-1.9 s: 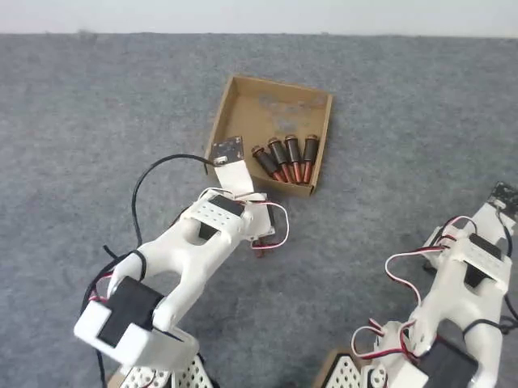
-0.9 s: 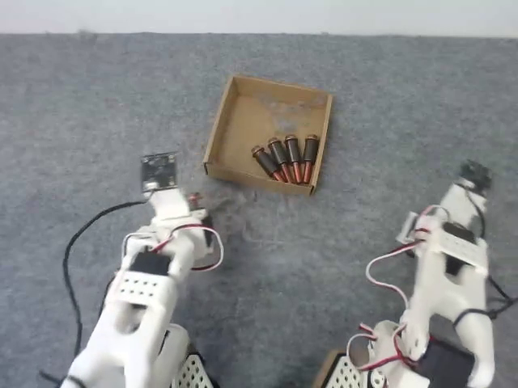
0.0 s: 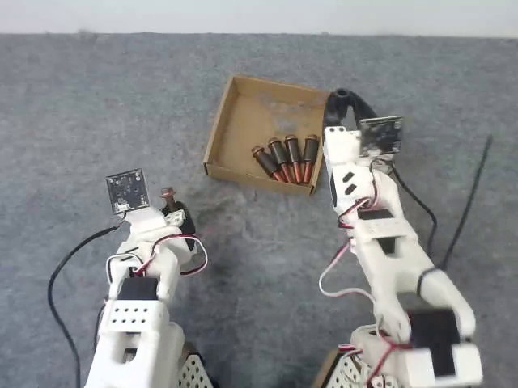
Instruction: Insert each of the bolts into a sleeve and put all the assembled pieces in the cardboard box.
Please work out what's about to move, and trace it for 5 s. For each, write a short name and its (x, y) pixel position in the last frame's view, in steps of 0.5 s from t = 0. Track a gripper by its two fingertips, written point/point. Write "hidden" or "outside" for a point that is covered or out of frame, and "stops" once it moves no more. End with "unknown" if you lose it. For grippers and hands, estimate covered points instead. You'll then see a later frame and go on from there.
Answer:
copper hex bolt: (173, 210) (173, 210) (173, 210) (179, 207) (196, 177) (237, 156) (265, 155) (270, 160) (269, 166) (268, 171) (266, 166)
black sleeve: (341, 102) (328, 128) (298, 173) (285, 190) (276, 198) (273, 202) (273, 203) (270, 204) stops
left gripper: (166, 207)/(177, 204) (166, 207)/(177, 204) (166, 207)/(177, 204) (171, 204)/(183, 201) (190, 172)/(200, 171) (231, 151)/(242, 151) (260, 148)/(272, 150) (263, 155)/(276, 157) (262, 160)/(275, 162) stops
right gripper: (333, 95)/(350, 93) (319, 122)/(338, 118) (289, 168)/(308, 163) (277, 185)/(295, 181) (267, 194)/(285, 189) (263, 198)/(281, 192) stops

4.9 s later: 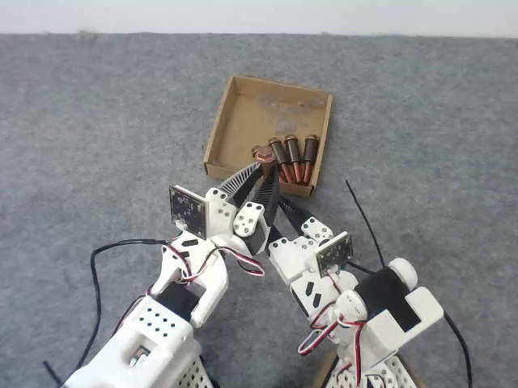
copper hex bolt: (267, 167) (264, 165) (260, 162) (265, 171) (269, 180) (276, 188) (279, 193) (283, 193) (290, 190) (297, 186) (299, 172)
black sleeve: (269, 202) (269, 200) (269, 199) (271, 199) (272, 199) (276, 197) (279, 196) (283, 194) (290, 191) (297, 188) (299, 172)
left gripper: (261, 162)/(274, 165) (257, 161)/(270, 163) (253, 158)/(265, 159) (258, 165)/(271, 167) (261, 175)/(275, 177) (262, 181)/(281, 189) (263, 184)/(286, 194) (239, 189)/(262, 198) (198, 198)/(221, 202) (157, 207)/(180, 207) (143, 219)/(163, 218)
right gripper: (260, 199)/(278, 194) (260, 198)/(277, 193) (260, 196)/(277, 192) (262, 196)/(280, 191) (263, 196)/(281, 191) (267, 195)/(286, 190) (270, 194)/(289, 189) (275, 192)/(293, 186) (282, 188)/(301, 183) (289, 185)/(308, 179) (290, 170)/(310, 163)

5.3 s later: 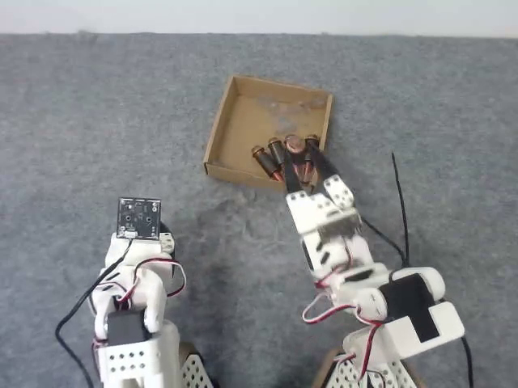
copper hex bolt: (296, 154) (299, 141) hidden hidden (299, 146) stops
black sleeve: (296, 154) (299, 137) hidden hidden (297, 138) stops
left gripper: (141, 221)/(161, 221) (141, 221)/(161, 221) (141, 221)/(161, 221) (141, 221)/(161, 221) (141, 221)/(161, 221) (141, 221)/(161, 221) (141, 221)/(161, 220) (141, 221)/(161, 220) (141, 223)/(162, 222) (143, 229)/(163, 229) (144, 235)/(164, 235)
right gripper: (286, 151)/(307, 144) (289, 136)/(308, 132) (291, 138)/(308, 135) (293, 140)/(308, 137) (292, 140)/(311, 136) (332, 138)/(355, 137) (356, 160)/(381, 160) (360, 199)/(388, 199) (361, 227)/(388, 227) (355, 241)/(379, 241) (350, 255)/(370, 255)

